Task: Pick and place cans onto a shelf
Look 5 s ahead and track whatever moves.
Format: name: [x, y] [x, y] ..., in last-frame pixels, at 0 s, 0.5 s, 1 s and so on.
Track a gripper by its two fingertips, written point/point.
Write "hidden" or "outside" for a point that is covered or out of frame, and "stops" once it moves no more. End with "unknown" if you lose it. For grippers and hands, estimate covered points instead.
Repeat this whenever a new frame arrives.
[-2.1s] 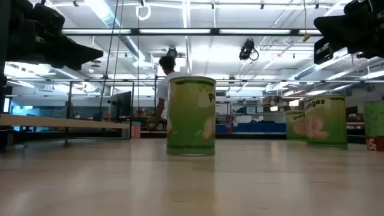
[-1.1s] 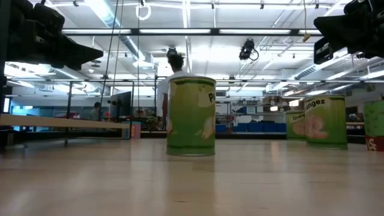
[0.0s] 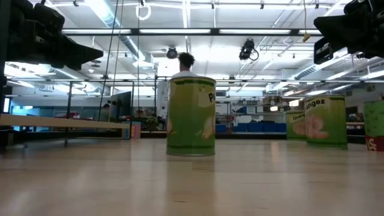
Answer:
robot's left gripper: [102, 56]/[102, 55] [102, 39]/[102, 39] [92, 1]/[92, 0] outside [178, 29]/[181, 18] [201, 57]/[207, 43] [202, 87]/[206, 79] [197, 106]/[201, 102] [196, 111]/[199, 109] [201, 103]/[206, 99] [198, 109]/[200, 109]
robot's right gripper: [314, 23]/[314, 24] [314, 23]/[314, 24] [314, 23]/[314, 24] [315, 19]/[314, 19] [308, 13]/[307, 14] [309, 10]/[308, 11] [308, 12]/[308, 12] [306, 17]/[306, 17] stops

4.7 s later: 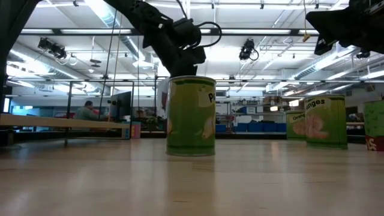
green pears can: hidden hidden hidden [140, 58] [106, 78] [105, 99] [110, 104] [111, 103] [106, 103] stops
robot's left gripper: [199, 102]/[202, 98] [197, 114]/[199, 114] [188, 114]/[188, 114] [144, 57]/[139, 46] [106, 75]/[100, 68] [114, 96]/[106, 97] [118, 99]/[110, 101] [119, 92]/[112, 94] [112, 94]/[104, 95] stops

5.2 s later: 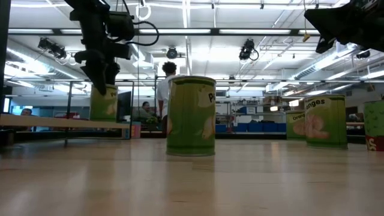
robot's left gripper: [112, 96]/[104, 96] [111, 98]/[104, 96] [112, 92]/[103, 91] [110, 90]/[99, 93] [116, 72]/[110, 72] [149, 37]/[157, 18] [162, 10]/outside [161, 4]/outside [150, 7]/outside [150, 8]/outside [180, 25]/outside
robot's right gripper: [305, 15]/[304, 15] [305, 14]/[304, 15] [305, 15]/[305, 15] [305, 14]/[304, 15] [303, 17]/[302, 17] [285, 10]/[285, 10] [294, 42]/[291, 46] [296, 48]/[295, 58] [283, 80]/[306, 79] [243, 57]/[254, 70] [259, 14]/[262, 39]

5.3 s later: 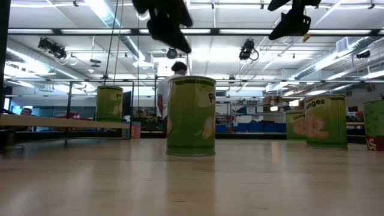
green pears can: [191, 116] [191, 116] [193, 117] [159, 66] [129, 68] [102, 87] [80, 101] [78, 102] [74, 103] stops
robot's left gripper: [189, 55]/[190, 31] [194, 86]/[192, 74] [197, 105]/[195, 101] [172, 64]/[168, 52] [88, 40]/[80, 35] [78, 83]/[68, 87] [87, 94]/[78, 97] [85, 94]/[76, 97] [79, 96]/[69, 100] [79, 90]/[70, 94] [78, 91]/[69, 94]
robot's right gripper: [270, 10]/[271, 38] [275, 2]/[279, 35] [271, 6]/[275, 39] [273, 2]/[272, 31] [252, 10]/[257, 33] [235, 5]/[243, 29] stops

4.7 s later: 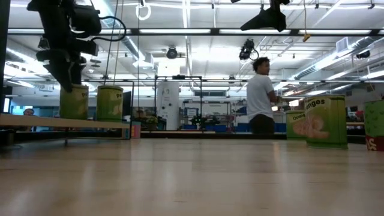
green oranges can: [326, 122] [326, 122] [326, 122] [326, 122] [326, 122] [326, 122] [326, 122] [326, 122] [326, 122] [317, 118] [217, 101]
robot's left gripper: [78, 91]/[70, 93] [80, 87]/[72, 89] [80, 90]/[70, 92] [79, 91]/[69, 92] [82, 87]/[71, 89] [90, 68]/[83, 67] [128, 46]/[127, 31] [155, 10]/outside [154, 8]/outside [148, 5]/outside outside
robot's right gripper: [232, 2]/[242, 29] [233, 3]/[242, 29] [233, 3]/[242, 29] [233, 3]/[242, 29] [233, 3]/[242, 29] [233, 3]/[242, 28] [261, 28]/[267, 46] [309, 81]/[317, 88] [311, 98]/[322, 104] [305, 110]/[318, 114] [209, 91]/[220, 97]

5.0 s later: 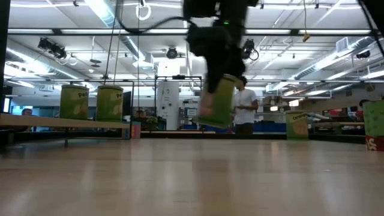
green oranges can: [217, 101] [199, 108] [181, 115] [170, 119] [171, 118] [172, 118] [182, 118] [198, 119] [202, 119] [196, 119] [185, 116]
robot's left gripper: outside outside outside [141, 16]/outside [179, 56]/[145, 53] [190, 85]/[150, 96] [200, 93]/[159, 107] [212, 87]/[174, 105] [218, 89]/[182, 107] [204, 90]/[168, 105] [199, 68]/[165, 82]
robot's right gripper: [209, 91]/[220, 97] [175, 105]/[179, 109] [186, 51]/[191, 67] [241, 12]/[248, 28] [279, 19]/[285, 37] [284, 26]/[287, 41] [280, 24]/[283, 40] [277, 22]/[281, 39] [258, 90]/[255, 89] [212, 117]/[217, 108] [210, 100]/[217, 97]

